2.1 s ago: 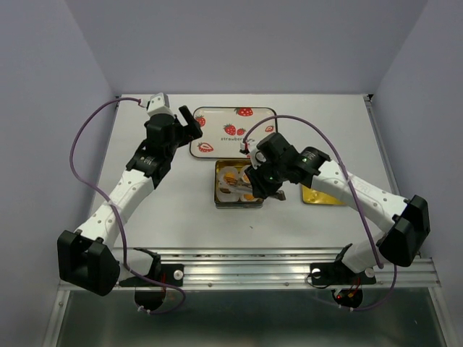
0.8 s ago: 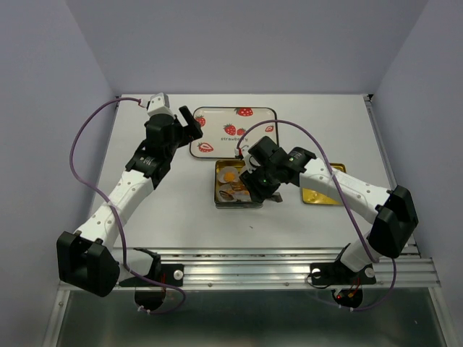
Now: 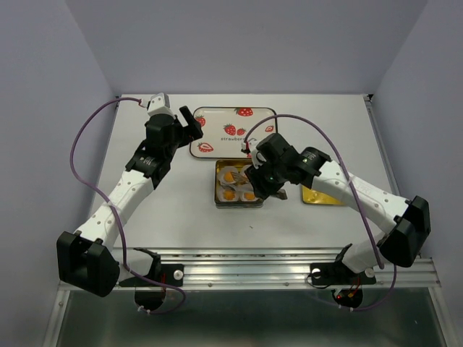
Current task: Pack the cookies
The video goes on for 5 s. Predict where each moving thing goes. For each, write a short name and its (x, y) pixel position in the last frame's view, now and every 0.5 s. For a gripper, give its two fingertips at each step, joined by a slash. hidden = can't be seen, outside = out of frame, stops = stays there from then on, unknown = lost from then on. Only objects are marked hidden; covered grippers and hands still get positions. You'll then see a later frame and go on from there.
metal tongs: (256, 187) (264, 151) (305, 114) (313, 116) (307, 121) (306, 125) stops
robot's left gripper: (176, 132)/(199, 124) (176, 132)/(199, 123) (177, 130)/(200, 122) (177, 128)/(200, 120) (178, 128)/(201, 120) (178, 127)/(201, 119) (179, 126)/(202, 119) (182, 124)/(205, 117) (187, 119)/(210, 115) (190, 112)/(214, 110) (194, 115)/(217, 114)
robot's right gripper: (255, 195)/(264, 188) (266, 157)/(277, 152) (303, 120)/(313, 120) (310, 122)/(320, 122) (304, 129)/(316, 129) (299, 129)/(320, 130) (303, 120)/(325, 122) (330, 143)/(353, 150) (343, 171)/(367, 177) (345, 182)/(358, 184) (345, 182)/(352, 184)

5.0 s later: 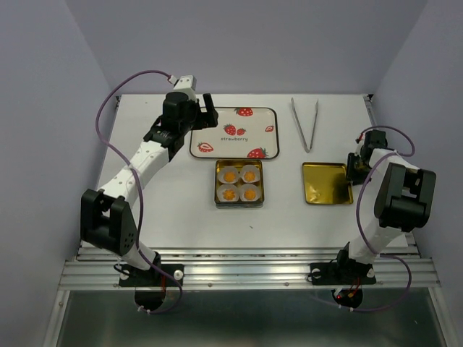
snowman tin lid with gold inside: (328, 184) (323, 175) (319, 168) (305, 156) (286, 143) (278, 145) (275, 145) (274, 141) (260, 117) (248, 124) (246, 128)
robot's left gripper: (194, 115)/(217, 114) (196, 116)/(219, 115) (201, 117)/(223, 116) (234, 127)/(253, 132) (253, 135)/(269, 142) (258, 143)/(273, 148) (266, 142)/(268, 143) (264, 140)/(266, 140) (251, 117)/(253, 116) (238, 127)/(240, 125) (238, 131)/(240, 129)
robot's right gripper: (345, 182)/(352, 183) (346, 179)/(346, 179) (341, 173)/(341, 173) (326, 151)/(326, 151) (308, 143)/(308, 143) (299, 140)/(299, 140) (298, 141)/(298, 141) (289, 138)/(303, 136) (288, 129)/(305, 105) (261, 165)/(264, 136) (248, 154)/(250, 133)

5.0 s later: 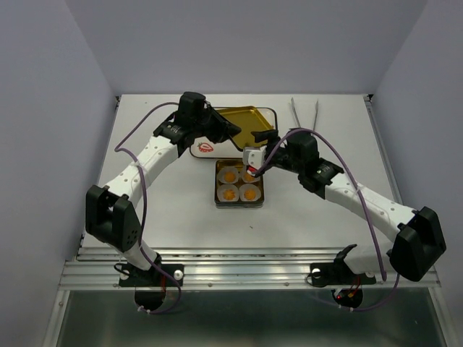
snowman tin lid with gold inside: (246, 128) (247, 129) (250, 131) (250, 134) (249, 132) (243, 121) (255, 128) (264, 156) (267, 170) (268, 176) (267, 180)
robot's left gripper: (238, 131)/(240, 129) (239, 133)/(240, 130) (238, 132)/(241, 128) (234, 137)/(246, 117) (226, 131)/(241, 117) (217, 125)/(234, 118) (199, 129)/(217, 122) (204, 141)/(220, 137) (206, 153)/(223, 148) (211, 159)/(228, 154) (213, 160)/(229, 156)
robot's right gripper: (248, 154)/(250, 133) (248, 146)/(249, 136) (247, 142)/(247, 138) (246, 147)/(247, 144) (247, 143)/(248, 140) (248, 129)/(251, 126) (263, 122)/(264, 123) (271, 149)/(271, 150) (274, 162)/(274, 163) (276, 168)/(276, 169) (276, 171)/(276, 173)

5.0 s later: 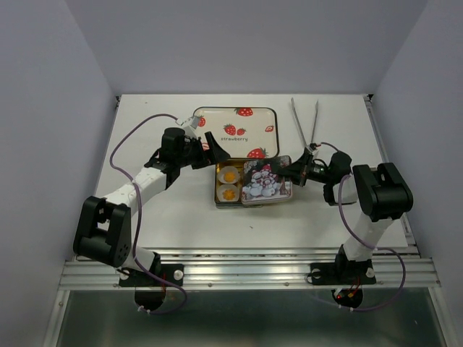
snowman tin lid with gold inside: (267, 180) (268, 178) (267, 177) (266, 178) (265, 179) (260, 180) (256, 181) (253, 181) (251, 181) (248, 181) (246, 181)
robot's left gripper: (213, 160)/(229, 156) (213, 160)/(230, 156) (214, 162)/(231, 159) (212, 164)/(229, 160) (213, 167)/(230, 163) (215, 168)/(232, 164) (216, 171)/(233, 167) (217, 172)/(234, 168) stops
robot's right gripper: (276, 171)/(276, 173) (277, 170)/(277, 171) (276, 171)/(276, 172) (276, 172)/(277, 176) (273, 174)/(276, 178) (266, 176)/(269, 180) (261, 175)/(265, 180) (258, 176)/(264, 181) (255, 172)/(262, 179) (249, 172)/(261, 181) (245, 172)/(261, 180)

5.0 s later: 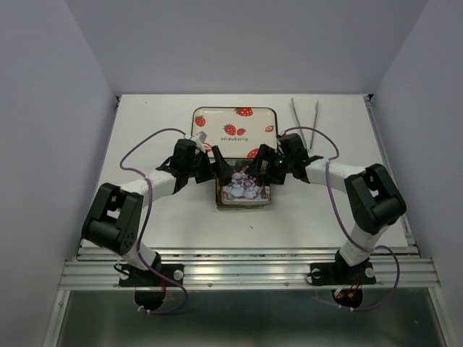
robot's left gripper: (216, 176)/(233, 171) (215, 175)/(232, 170) (213, 175)/(231, 169) (213, 175)/(230, 170) (213, 176)/(230, 170) (213, 177)/(231, 171) (210, 176)/(227, 170) (221, 168)/(234, 166) (225, 178)/(225, 178) (224, 185)/(224, 185) (202, 153)/(224, 147)
robot's right gripper: (245, 172)/(261, 180) (246, 172)/(264, 180) (248, 170)/(266, 176) (246, 170)/(264, 175) (244, 169)/(263, 174) (243, 170)/(262, 174) (246, 170)/(265, 174) (253, 157)/(267, 159) (251, 166)/(251, 166) (246, 171)/(246, 171) (247, 147)/(269, 148)

